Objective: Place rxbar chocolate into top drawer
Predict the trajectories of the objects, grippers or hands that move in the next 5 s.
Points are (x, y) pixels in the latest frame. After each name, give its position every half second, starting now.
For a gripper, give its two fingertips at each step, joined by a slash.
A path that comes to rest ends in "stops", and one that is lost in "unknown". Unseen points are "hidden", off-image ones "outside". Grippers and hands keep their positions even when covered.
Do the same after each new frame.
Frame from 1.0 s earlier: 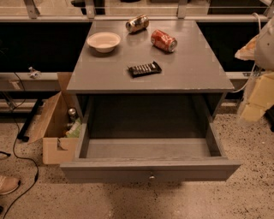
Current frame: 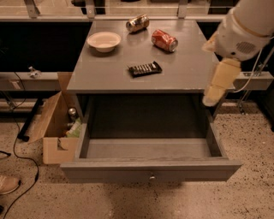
robot gripper: (208, 104)/(203, 48) (197, 98)/(193, 47) (189, 93)/(186, 45) (177, 84)/(174, 45) (166, 78)/(163, 44) (158, 78)/(156, 46) (152, 79)/(150, 47) (149, 81)/(148, 53) (146, 83)/(145, 61) (145, 78)/(145, 64) (145, 75)/(145, 66)

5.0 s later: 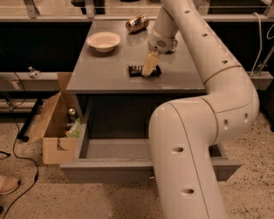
black chocolate rxbar: (145, 71) (152, 62) (159, 56) (169, 60) (175, 74) (172, 94) (170, 103) (169, 111) (169, 121) (170, 128) (170, 131)
robot gripper: (145, 75)/(145, 66) (153, 67)/(152, 57) (160, 62)/(159, 50) (170, 67)/(169, 53) (176, 81)/(176, 67) (171, 101)/(173, 87) (169, 110)/(170, 97) (167, 117)/(169, 105) (167, 127)/(170, 116) (167, 133)/(171, 123) (168, 136)/(172, 126)

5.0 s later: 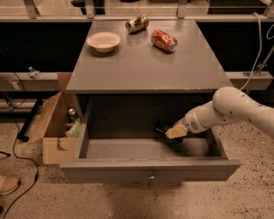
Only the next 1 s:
black chocolate rxbar: (170, 131) (173, 131) (175, 136)
robot gripper: (168, 136)/(172, 126) (171, 136)/(175, 126) (175, 141)/(180, 129)

